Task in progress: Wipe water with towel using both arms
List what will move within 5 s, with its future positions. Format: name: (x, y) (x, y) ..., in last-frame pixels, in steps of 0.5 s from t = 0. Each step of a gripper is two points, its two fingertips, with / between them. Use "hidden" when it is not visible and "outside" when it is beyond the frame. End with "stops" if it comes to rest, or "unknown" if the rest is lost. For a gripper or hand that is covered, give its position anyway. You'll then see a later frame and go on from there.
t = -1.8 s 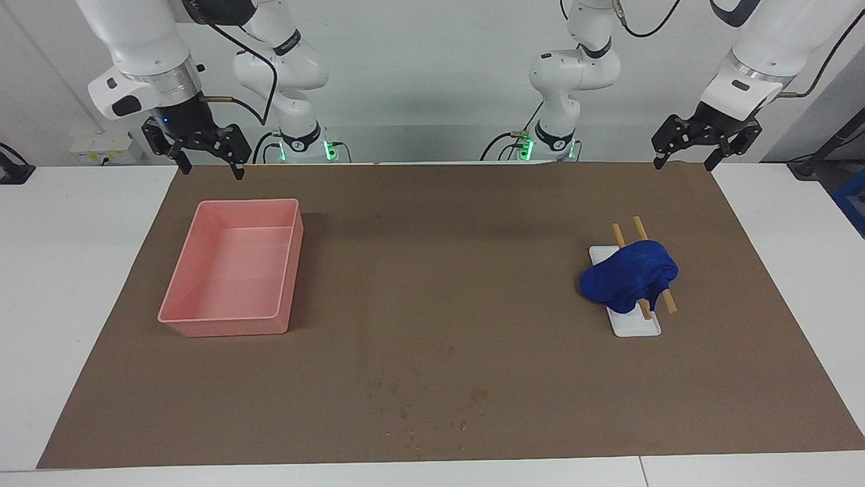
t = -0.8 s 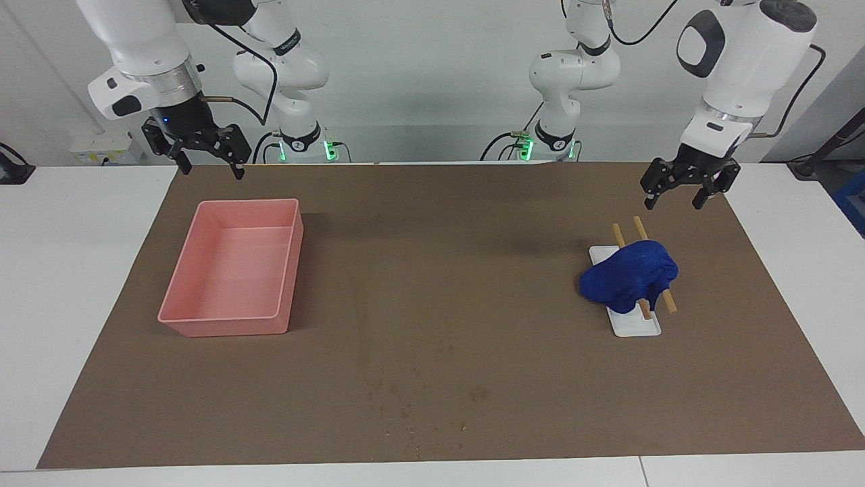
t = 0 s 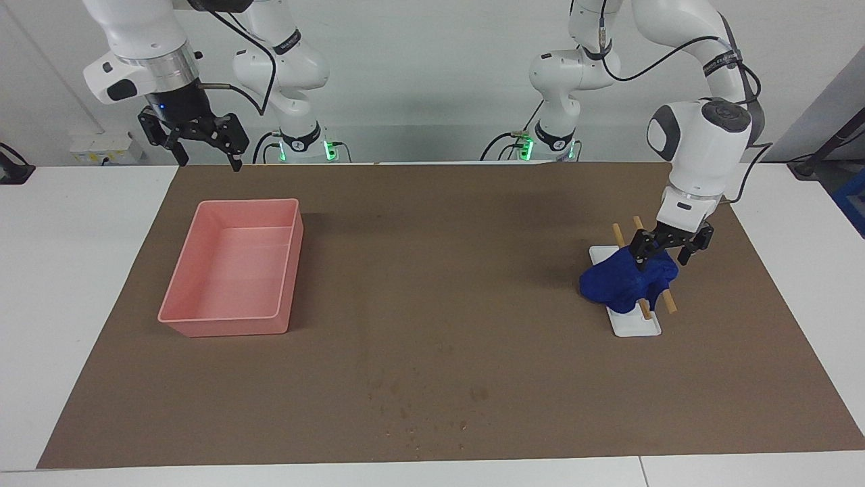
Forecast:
blue towel: (629, 276) (627, 277) (627, 276) (629, 276) (630, 276) (634, 276) (622, 256) (566, 239) (511, 223) (464, 216) (441, 204)
robot's left gripper: (642, 270)/(682, 263) (643, 273)/(673, 267) (651, 274)/(666, 271) (658, 272)/(664, 271) (658, 272)/(664, 271) (662, 272)/(667, 271) (653, 242)/(657, 241) (587, 226)/(588, 223) (538, 208)/(537, 204) (485, 198)/(483, 194) (466, 180)/(464, 175)
robot's right gripper: (187, 162)/(236, 167) (185, 159)/(235, 164) (188, 160)/(238, 166) (193, 174)/(239, 180) (189, 185)/(236, 192) (191, 182)/(239, 189) (193, 178)/(241, 184) (208, 179)/(255, 182) (292, 175)/(329, 179) (368, 171)/(386, 189) (419, 179)/(421, 208)

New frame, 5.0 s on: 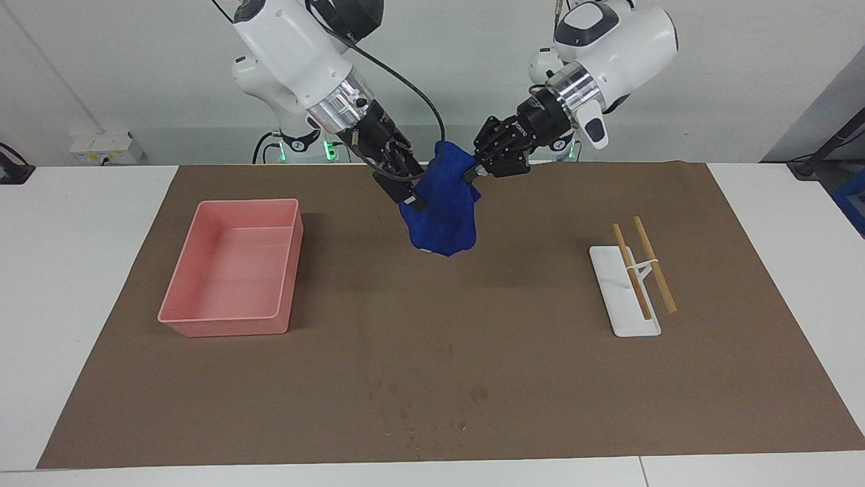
blue towel: (441, 203) (428, 196) (427, 196) (420, 210) (385, 269) (359, 308) (339, 305) (329, 273) (337, 244) (352, 232) (334, 220)
robot's left gripper: (465, 179)/(462, 175) (442, 174)/(440, 169) (448, 176)/(445, 171) (477, 191)/(460, 169) (522, 210)/(520, 194) (568, 206)/(599, 198) (614, 190)/(659, 190) (631, 191)/(676, 191) (629, 189)/(675, 190) (636, 185)/(682, 186) (636, 185)/(682, 186)
robot's right gripper: (420, 178)/(422, 208) (433, 168)/(435, 198) (434, 187)/(434, 194) (426, 204)/(426, 209) (393, 252)/(395, 256) (364, 309)/(369, 311) (332, 292)/(338, 294) (321, 255)/(326, 257) (333, 228)/(338, 231) (352, 216)/(357, 219) (338, 200)/(344, 203)

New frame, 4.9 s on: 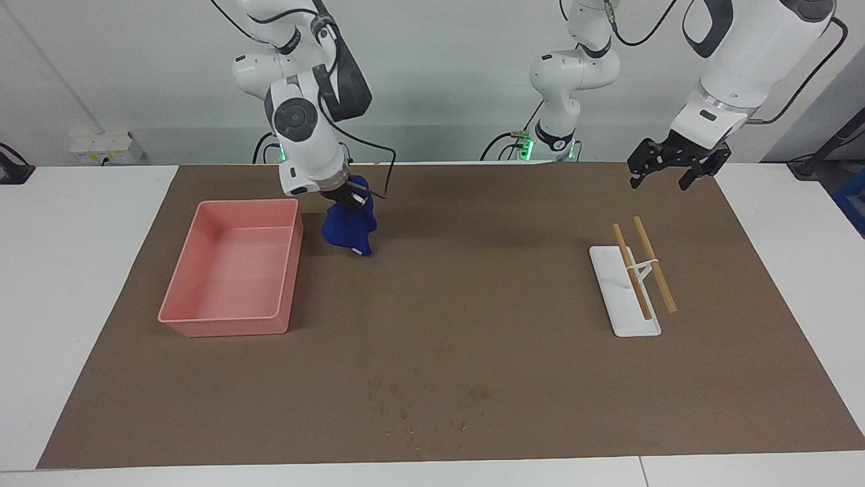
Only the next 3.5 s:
blue towel: (349, 221) (289, 217) (259, 241) (236, 263) (242, 271) stops
robot's right gripper: (347, 207)/(352, 210) (285, 204)/(292, 207) (232, 224)/(239, 226) (232, 256)/(239, 257) (227, 261)/(248, 264) (196, 243)/(238, 250) (174, 199)/(222, 208) (183, 177)/(232, 184)

